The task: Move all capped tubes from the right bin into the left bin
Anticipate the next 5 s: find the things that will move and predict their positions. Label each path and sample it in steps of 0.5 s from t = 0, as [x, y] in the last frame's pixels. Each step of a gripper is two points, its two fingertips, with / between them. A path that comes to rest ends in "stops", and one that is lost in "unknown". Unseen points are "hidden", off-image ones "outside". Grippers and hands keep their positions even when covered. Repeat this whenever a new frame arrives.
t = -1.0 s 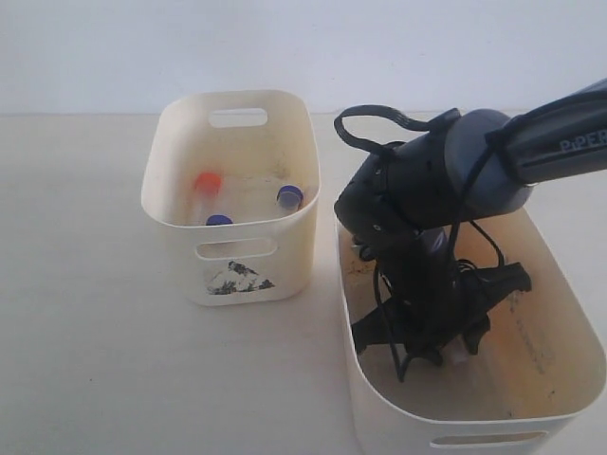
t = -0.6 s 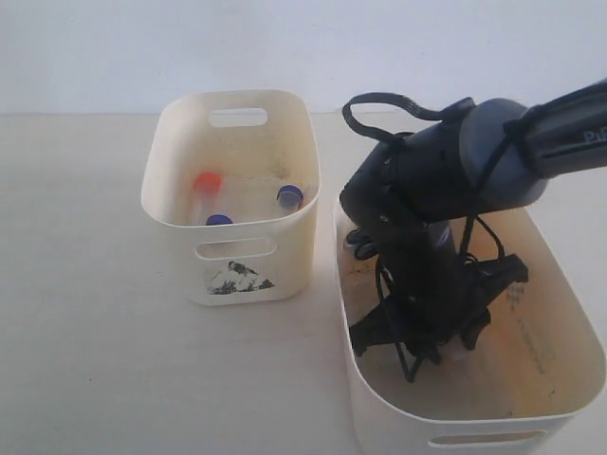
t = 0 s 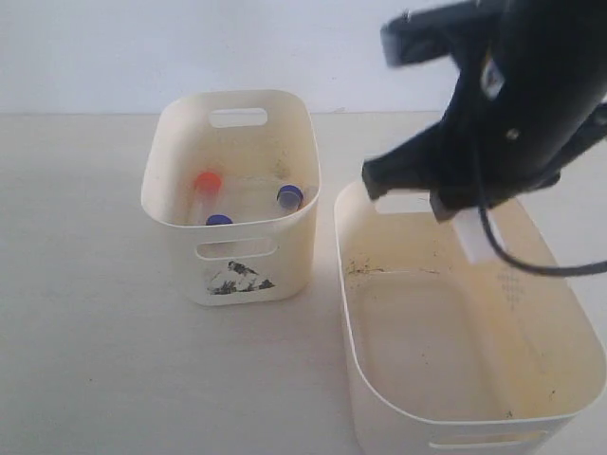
clear tube with orange cap: [470, 224] hidden hidden [242, 194] [251, 200] [259, 205] stops
robot's right gripper: [437, 207]/[478, 197] outside outside [207, 149]/[234, 142] [355, 45]/[356, 45] [439, 72]/[440, 72] [424, 47]/[425, 47] outside outside outside outside

